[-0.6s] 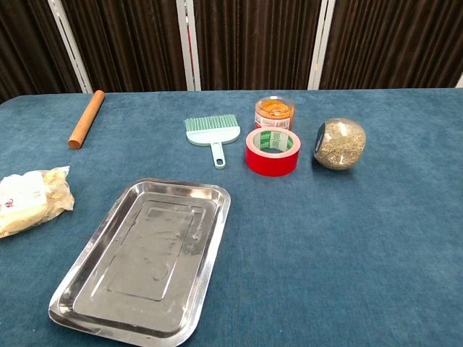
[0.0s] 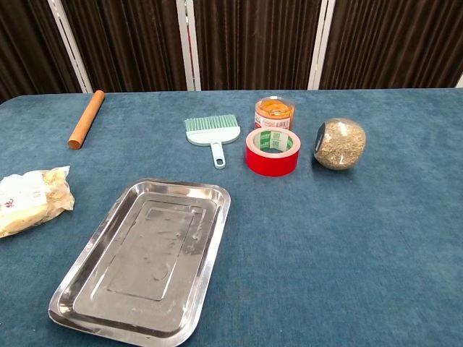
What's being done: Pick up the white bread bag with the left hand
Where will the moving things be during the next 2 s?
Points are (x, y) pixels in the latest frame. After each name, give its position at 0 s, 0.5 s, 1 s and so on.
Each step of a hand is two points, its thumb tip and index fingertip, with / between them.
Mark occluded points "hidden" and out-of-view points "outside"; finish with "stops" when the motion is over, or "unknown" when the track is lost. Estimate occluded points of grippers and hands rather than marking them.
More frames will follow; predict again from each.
white bread bag: (30, 200) (30, 200) (29, 199) (59, 145) (157, 256)
left robot hand: outside outside (32, 213)/(30, 169) (70, 160)/(64, 107) (107, 204)/(137, 111)

